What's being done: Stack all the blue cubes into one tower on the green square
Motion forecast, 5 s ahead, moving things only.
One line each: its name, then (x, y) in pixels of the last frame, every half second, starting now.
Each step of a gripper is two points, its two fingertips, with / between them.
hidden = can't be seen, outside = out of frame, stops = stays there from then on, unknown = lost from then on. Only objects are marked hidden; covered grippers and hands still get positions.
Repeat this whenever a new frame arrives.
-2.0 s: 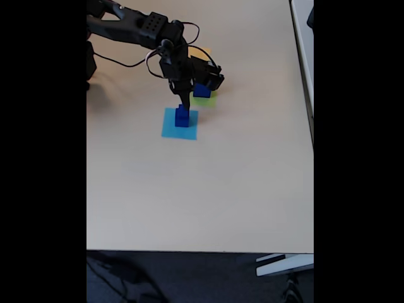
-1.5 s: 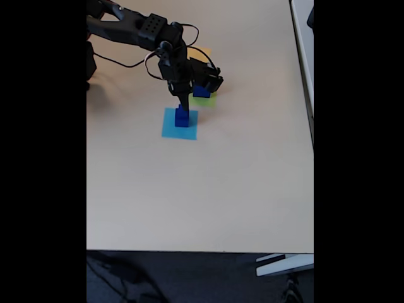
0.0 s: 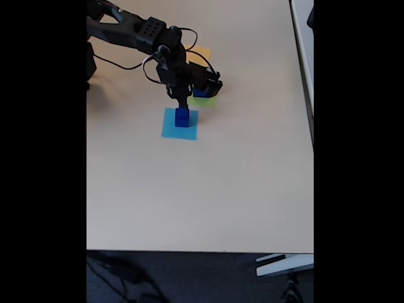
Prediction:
tiny blue cube: (184, 107) (184, 106) (190, 95) (201, 79) (209, 74) (208, 74) (204, 75) stops
gripper: (186, 102)/(186, 105) (186, 102)/(186, 103) (194, 91)/(194, 93) (206, 69)/(206, 71) (213, 73)/(213, 74) (211, 71)/(211, 73) (207, 73)/(207, 74) (206, 76)/(206, 78) (208, 77)/(208, 83) (224, 67)/(225, 76) (216, 73)/(217, 89)

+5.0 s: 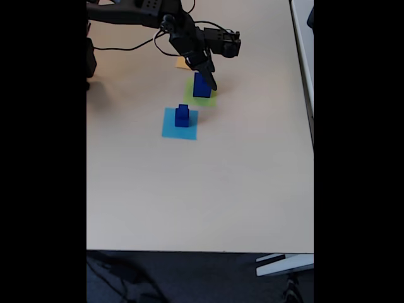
small blue cube: (183, 110) (183, 110) (183, 110) (183, 110) (183, 110) (183, 109) (184, 107) (188, 91) (186, 57) (191, 47) (193, 44)
gripper: (216, 73)/(217, 89) (195, 92)/(193, 115) (193, 98)/(191, 117) (190, 100)/(188, 115) (186, 103)/(185, 116) (185, 104)/(184, 114) (185, 104)/(184, 109) (189, 90)/(189, 95) (187, 52)/(186, 57) (193, 45)/(193, 50) (195, 42)/(194, 46)

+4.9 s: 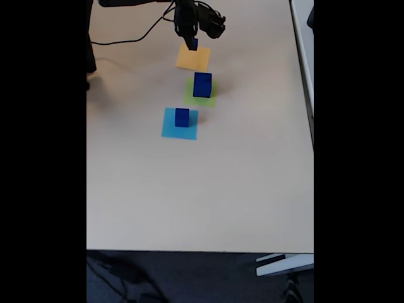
small blue cube: (193, 44) (193, 44) (195, 49) (194, 49) (194, 51) (194, 51) (193, 52) (193, 53) (193, 54) hidden hidden
gripper: (195, 42)/(194, 46) (195, 42)/(194, 46) (197, 46)/(196, 50) (195, 46)/(195, 50) (197, 47)/(196, 52) (195, 50)/(194, 55) (197, 51)/(195, 62) (216, 35)/(217, 52) (231, 41)/(234, 57) (223, 60)/(224, 74) (219, 70)/(219, 82)

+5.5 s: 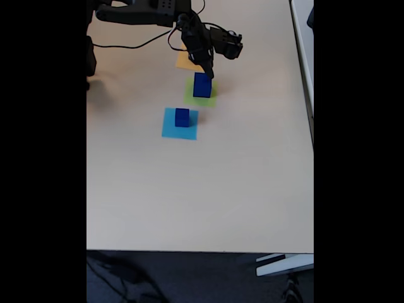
tiny blue cube: (203, 77) (203, 77) (203, 77) (203, 77) (203, 77) (203, 77) (203, 77) (203, 70) (200, 46) (197, 45) (194, 48)
gripper: (214, 67)/(215, 75) (214, 72)/(214, 79) (209, 73)/(210, 81) (209, 73)/(210, 81) (209, 72)/(209, 80) (207, 74)/(207, 81) (206, 74)/(206, 76) (208, 64)/(207, 65) (203, 40)/(203, 41) (201, 42)/(201, 43) (198, 47)/(198, 49)

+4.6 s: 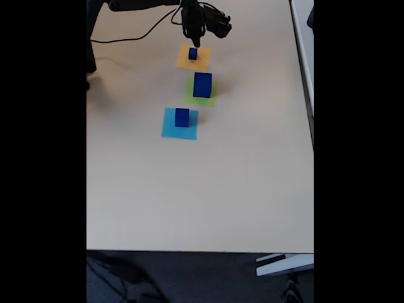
gripper: (200, 43)/(200, 45) (197, 48)/(197, 49) (196, 49)/(196, 50) (196, 49)/(196, 55) (219, 26)/(221, 36) (225, 52)/(229, 72) (207, 82)/(209, 101) (199, 96)/(202, 114) (189, 105)/(191, 122) (184, 112)/(185, 126) (184, 112)/(185, 122)

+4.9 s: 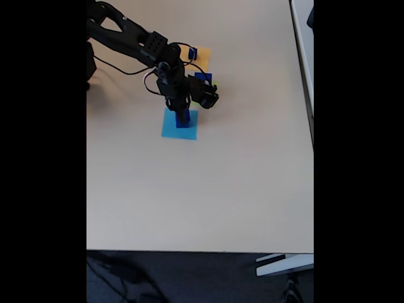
medium blue cube: (182, 119) (186, 112) (189, 105) (200, 78) (208, 65) (209, 68) (206, 72) (205, 74) stops
gripper: (184, 112)/(185, 122) (184, 112)/(184, 121) (192, 97)/(192, 106) (202, 65)/(202, 74) (210, 58)/(210, 67) (212, 62)/(212, 71) (208, 67)/(208, 75) (207, 69)/(207, 78) (206, 69)/(206, 78) (206, 69)/(206, 78) (206, 69)/(205, 81)

